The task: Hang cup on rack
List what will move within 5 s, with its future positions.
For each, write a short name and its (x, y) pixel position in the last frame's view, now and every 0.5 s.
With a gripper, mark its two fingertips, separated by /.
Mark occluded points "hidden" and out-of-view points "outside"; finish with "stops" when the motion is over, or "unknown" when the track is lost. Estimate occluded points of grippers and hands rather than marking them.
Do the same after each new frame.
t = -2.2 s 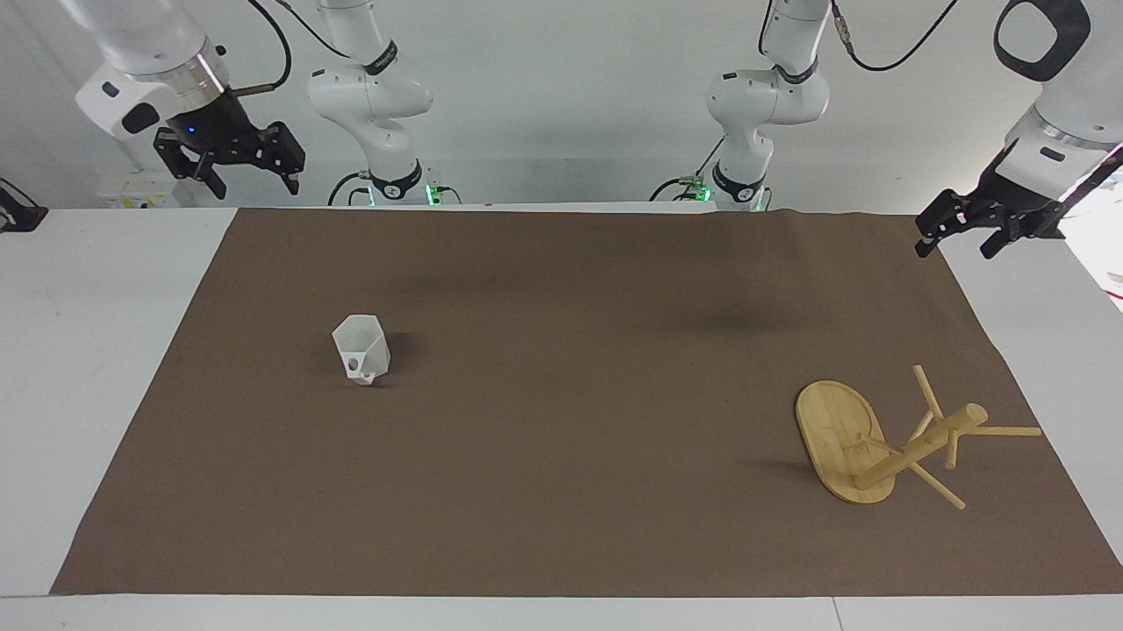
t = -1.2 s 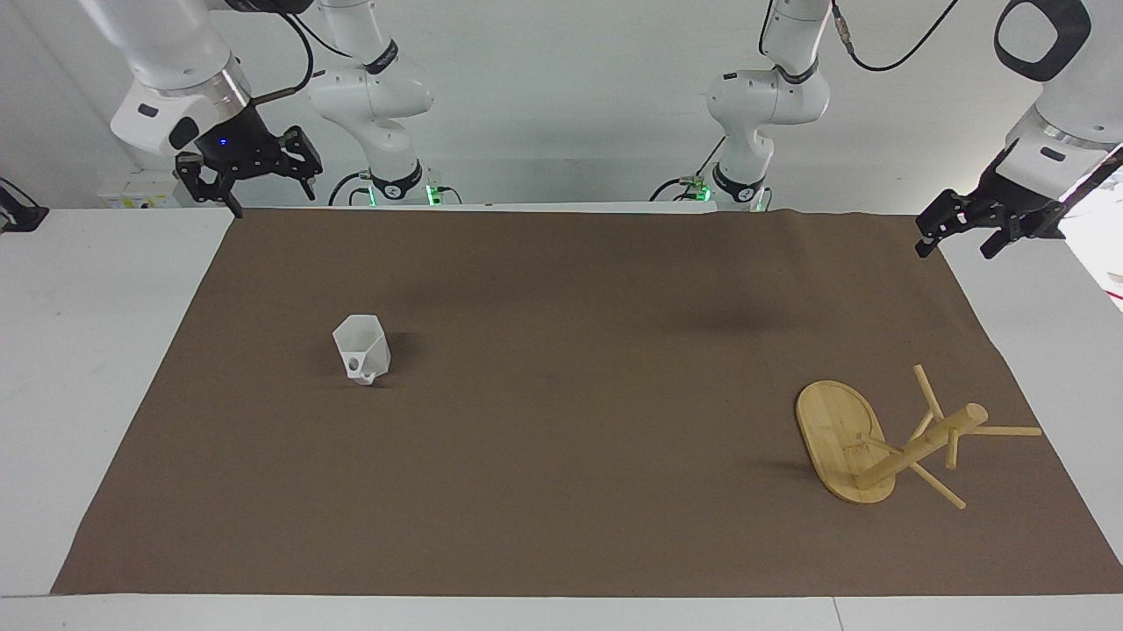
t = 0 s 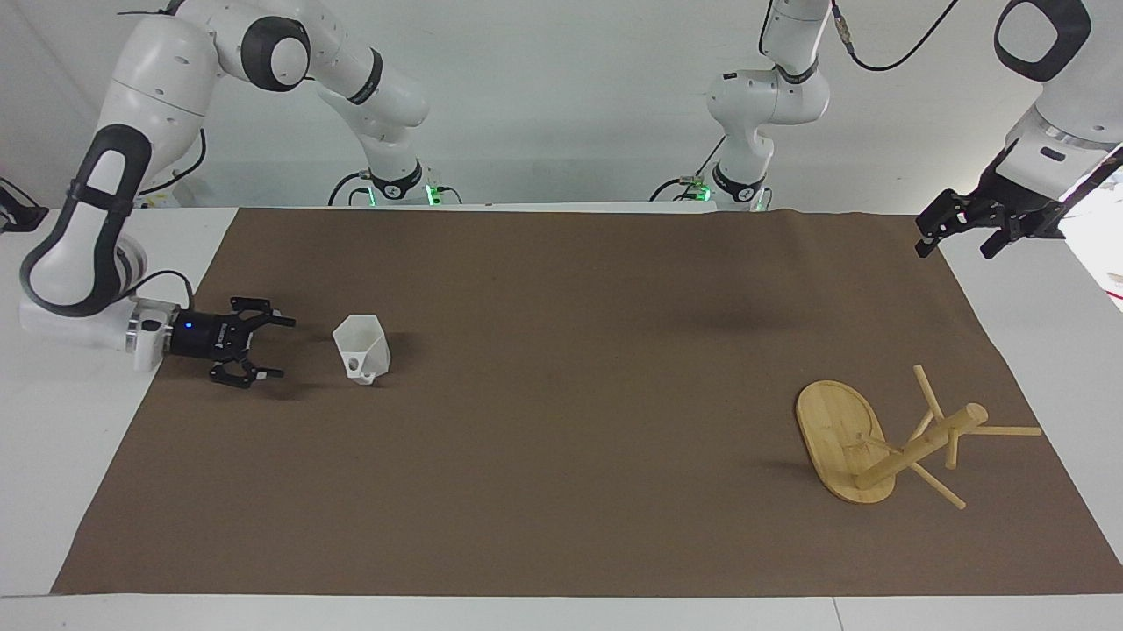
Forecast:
white faceted cup: (361, 349) (361, 349) (361, 349) (361, 349) (362, 348) (363, 347) (367, 346) (373, 345) (482, 332) (575, 319) (604, 312)
robot's left gripper: (925, 252)/(986, 252) (925, 252)/(986, 252) (925, 252)/(986, 252) (925, 252)/(986, 252) (925, 252)/(986, 252) (925, 252)/(986, 252) (925, 252)/(986, 252) (925, 252)/(986, 252) (905, 257)/(963, 252) (712, 247)/(767, 236) (631, 260)/(680, 243)
robot's right gripper: (291, 373)/(301, 327) (331, 361)/(339, 321) (350, 366)/(358, 326) (350, 369)/(359, 329) (368, 369)/(375, 329) (370, 371)/(378, 332) (376, 370)/(384, 331) (388, 366)/(393, 334) (486, 361)/(486, 326) (600, 345)/(600, 309) (616, 337)/(616, 300)

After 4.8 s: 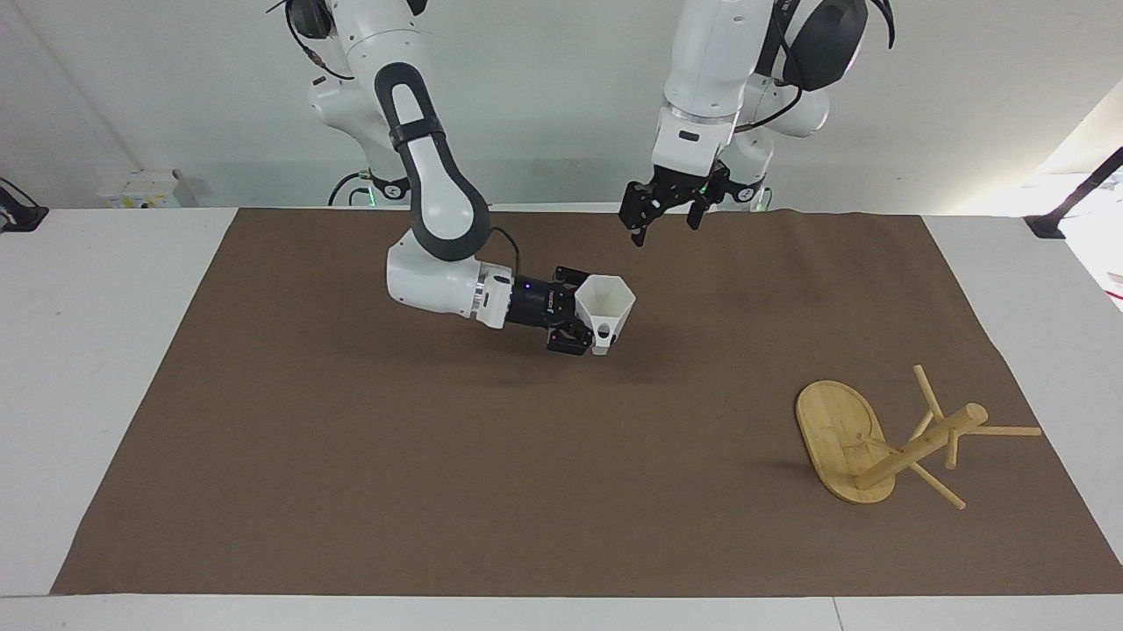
white faceted cup: (604, 312) (604, 312) (605, 312) (607, 312) (616, 317) (643, 332) (737, 367) (779, 401) (811, 430) (833, 435) (852, 443)
robot's left gripper: (640, 244)/(691, 228) (619, 290)/(664, 272) (612, 298)/(636, 288) (621, 298)/(625, 296) (629, 302)/(632, 301) (657, 311)/(660, 309) (748, 346)/(749, 345) (779, 380)/(779, 380) (807, 412)/(807, 411) (827, 416)/(827, 415) (843, 420)/(842, 419)
robot's right gripper: (616, 337)/(617, 301) (615, 337)/(616, 301) (619, 336)/(620, 299) (619, 337)/(620, 301) (597, 339)/(603, 293) (479, 362)/(486, 316) (361, 362)/(366, 319) (294, 355)/(305, 307) (239, 324)/(280, 276) (198, 244)/(264, 218) (196, 208)/(263, 202)

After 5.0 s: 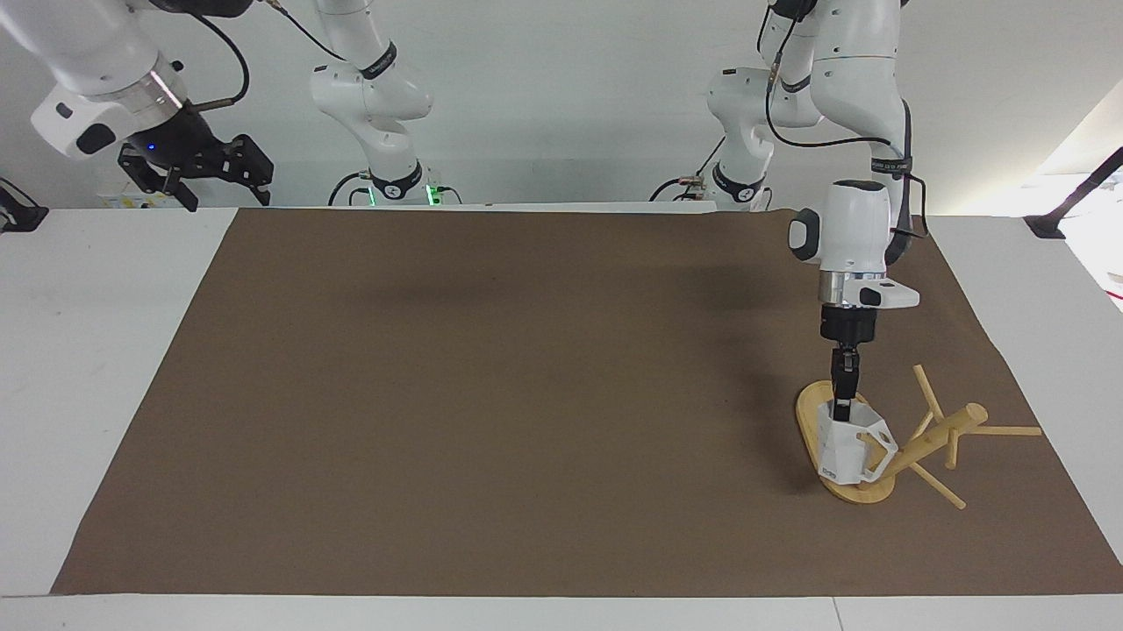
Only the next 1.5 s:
robot's left gripper: (844, 421)/(843, 418) (838, 410)/(836, 399) (845, 327)/(852, 297) (869, 296)/(893, 269)

